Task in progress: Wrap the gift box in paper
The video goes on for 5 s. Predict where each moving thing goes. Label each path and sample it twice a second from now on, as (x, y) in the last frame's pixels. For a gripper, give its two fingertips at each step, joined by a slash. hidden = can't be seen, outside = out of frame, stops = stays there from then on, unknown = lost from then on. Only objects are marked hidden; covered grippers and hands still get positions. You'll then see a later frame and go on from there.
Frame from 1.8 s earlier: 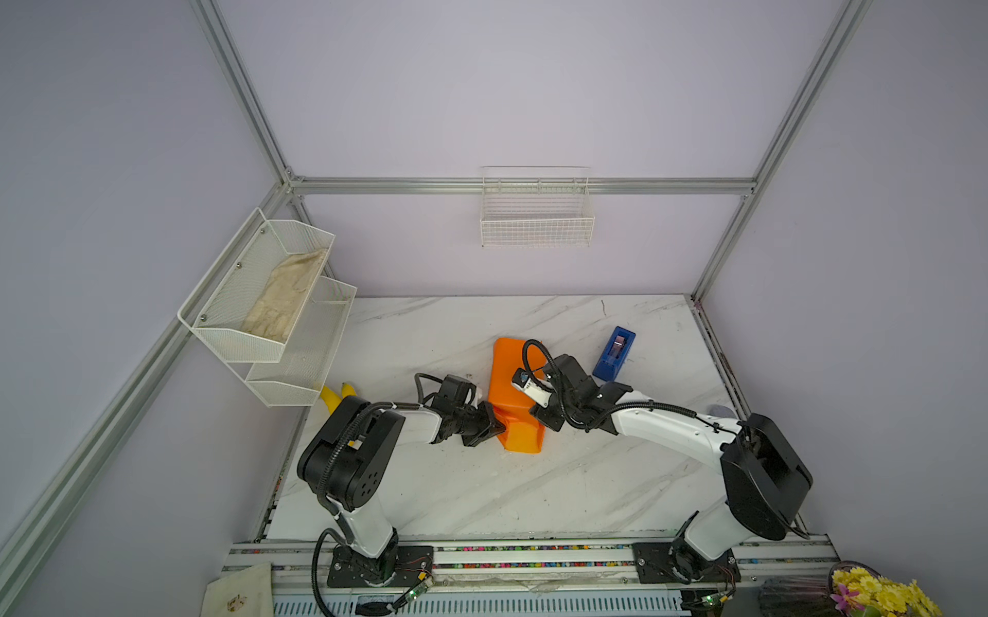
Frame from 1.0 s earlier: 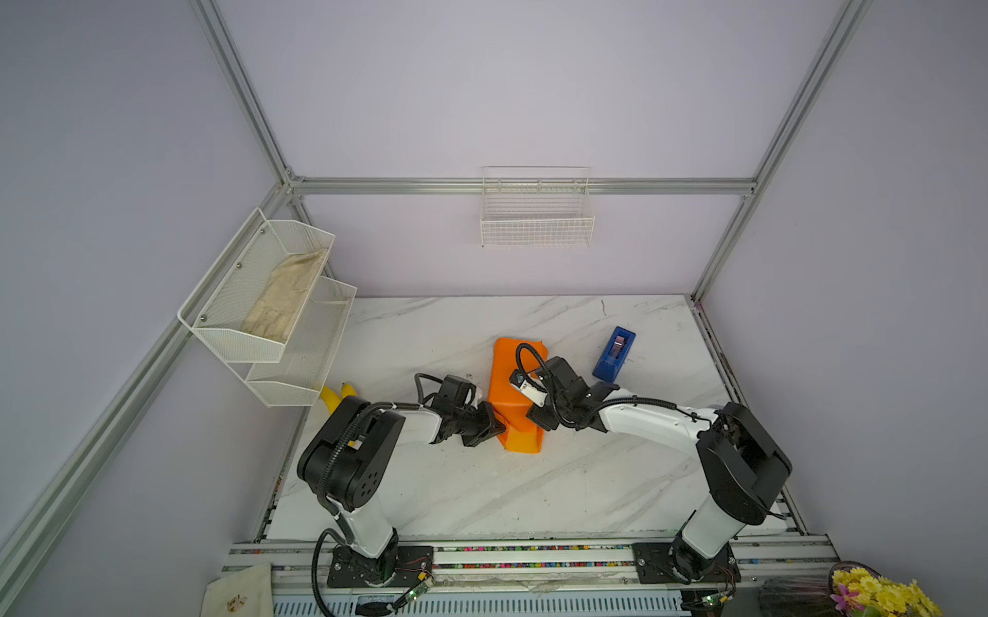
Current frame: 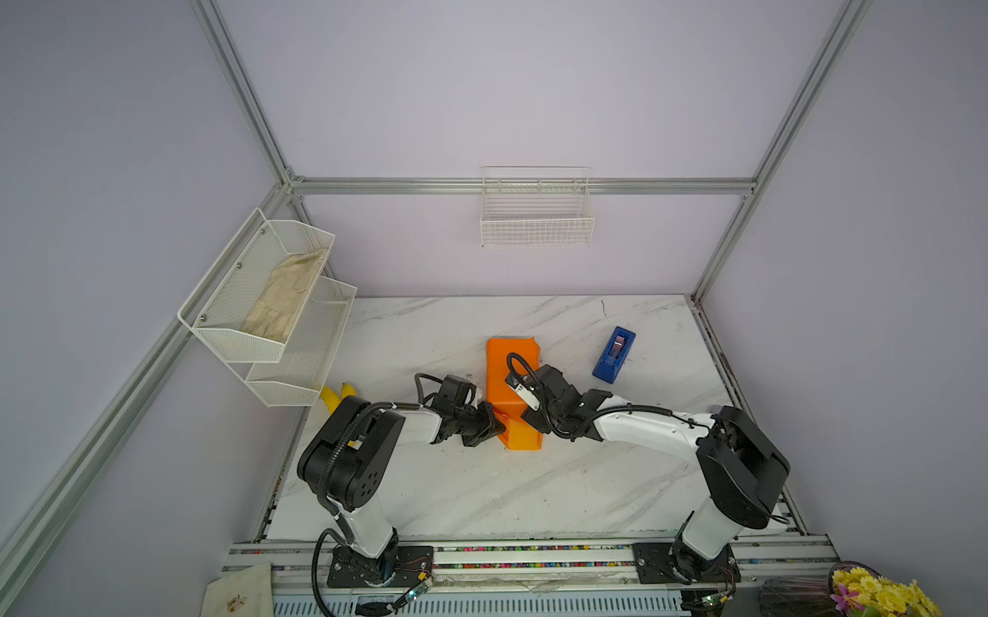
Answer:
robot's right gripper: (527, 412)/(542, 391) (543, 410)/(550, 407) (543, 436)/(543, 436) (535, 427)/(535, 427) (525, 424)/(526, 424) (520, 420)/(520, 420) (519, 420)/(519, 420) (519, 420)/(519, 420) (519, 420)/(519, 420) (516, 420)/(516, 420) (513, 414)/(513, 414)

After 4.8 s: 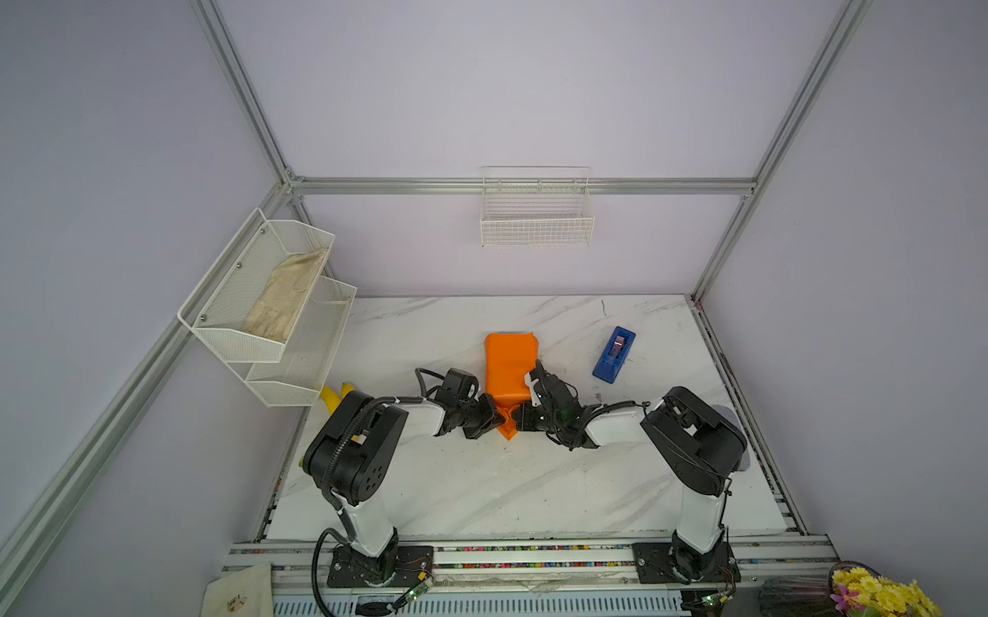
robot's left gripper: (504, 421)/(505, 420) (503, 421)/(505, 420) (509, 418)/(510, 417) (510, 420)/(511, 420) (510, 420)/(511, 420) (510, 420)/(511, 420) (510, 420)/(511, 420) (510, 420)/(511, 420) (510, 420)/(511, 420) (507, 421)/(508, 420) (509, 382)/(510, 381)
robot's right gripper: (512, 415)/(513, 415) (513, 414)/(513, 414) (513, 414)/(513, 414) (516, 413)/(516, 413) (520, 427)/(529, 433) (513, 419)/(520, 429) (526, 409)/(532, 418) (513, 423)/(517, 430) (514, 431)/(515, 433) (513, 432)/(513, 432) (521, 445)/(521, 445)

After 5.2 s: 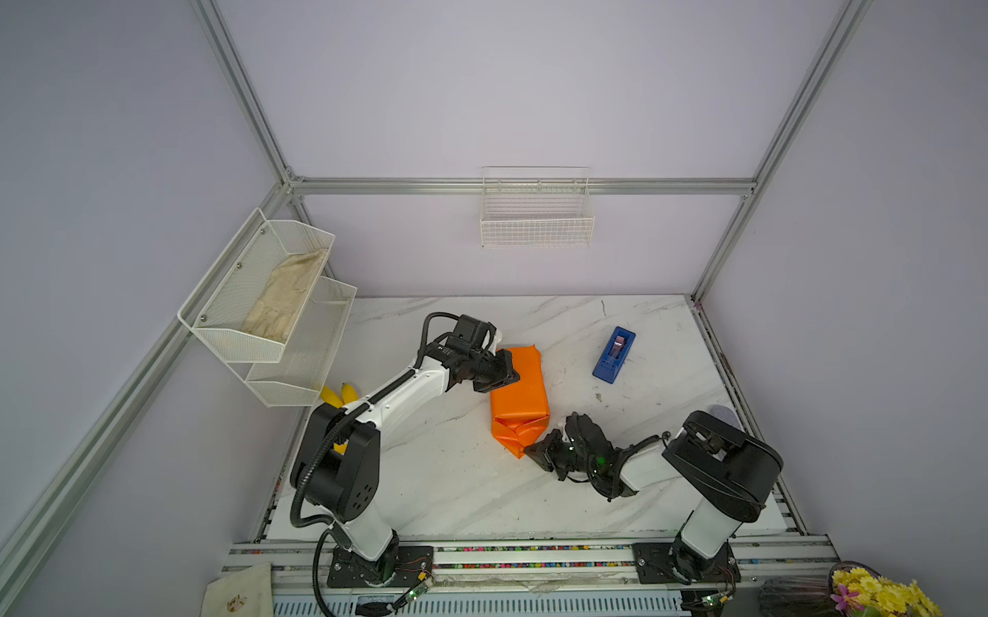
robot's left gripper: (519, 378)/(520, 378) (520, 401)/(521, 400) (520, 402)/(521, 402) (520, 403)/(521, 403) (511, 399)/(517, 398) (501, 376)/(509, 389) (506, 396)/(512, 437) (509, 388)/(514, 427) (507, 386)/(512, 419) stops
robot's right gripper: (525, 452)/(525, 452) (526, 449)/(526, 449) (522, 430)/(523, 430) (527, 422)/(527, 422) (529, 419)/(529, 420) (530, 417)/(531, 417) (529, 415)/(529, 415) (528, 414)/(528, 414) (527, 415)/(527, 417) (535, 427)/(536, 428) (518, 413)/(518, 413)

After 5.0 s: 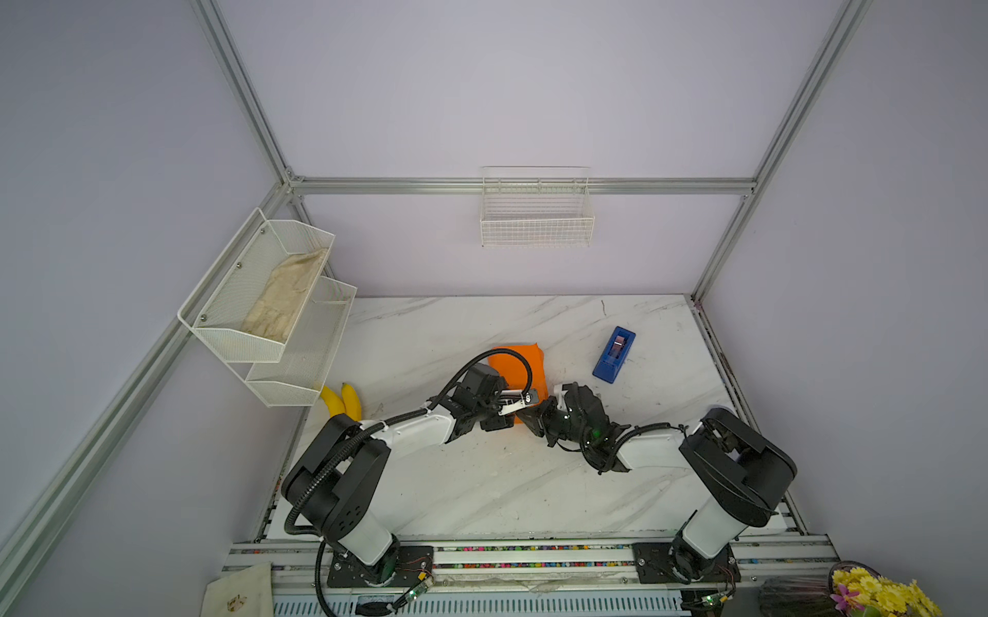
robot's right gripper: (518, 413)/(518, 413) (537, 401)/(537, 401) (605, 352)/(606, 353) (614, 358)/(617, 366) (616, 356)/(618, 364) (615, 350)/(618, 359) (612, 352)/(613, 356) (612, 354)/(612, 354) (612, 350)/(612, 350) (597, 379)/(597, 379) (604, 394)/(604, 394)

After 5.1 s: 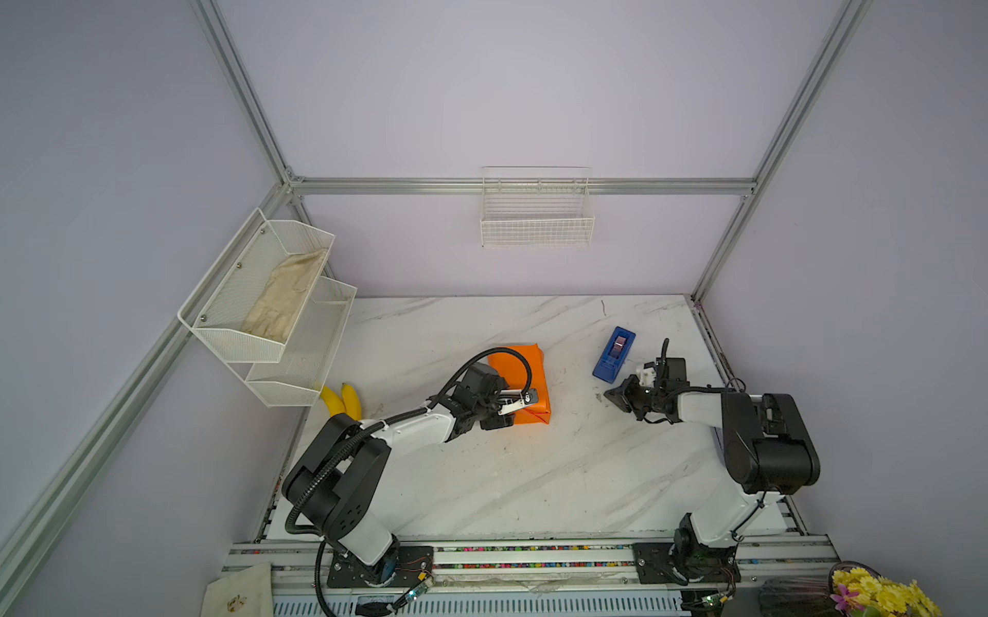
robot's right gripper: (605, 394)/(605, 394) (570, 381)/(571, 381) (541, 416)/(541, 416) (519, 422)/(519, 422) (518, 415)/(518, 415) stops

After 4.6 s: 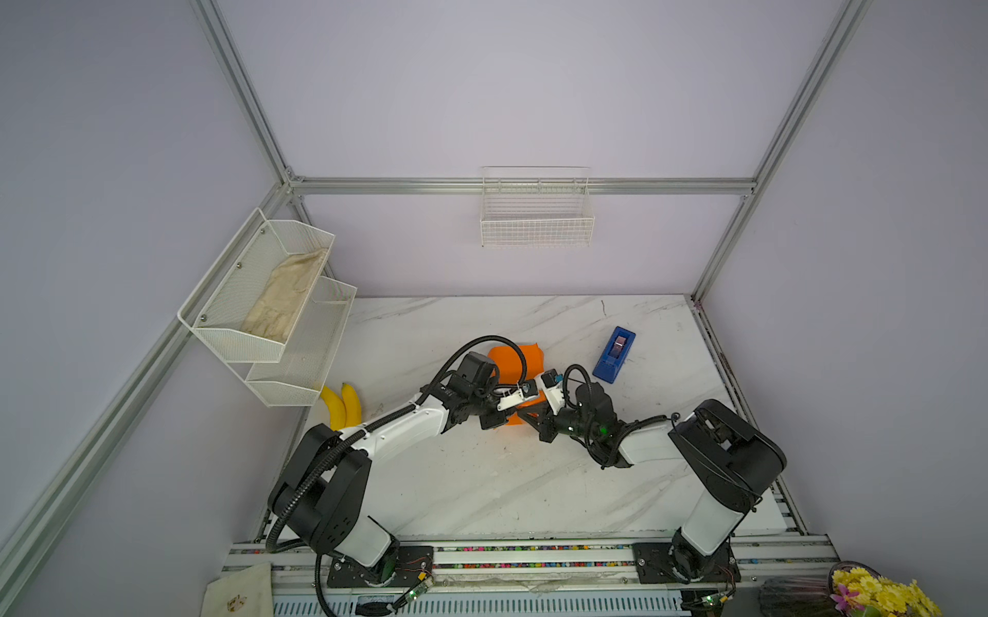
robot's left gripper: (514, 400)/(516, 409) (517, 404)/(518, 405) (516, 402)/(516, 403) (515, 400)/(515, 400) (507, 384)/(511, 393) (503, 374)/(510, 386) (508, 381)/(518, 399) (507, 377)/(516, 394) (508, 377)/(517, 393) (508, 376)/(517, 392) (497, 368)/(514, 397)

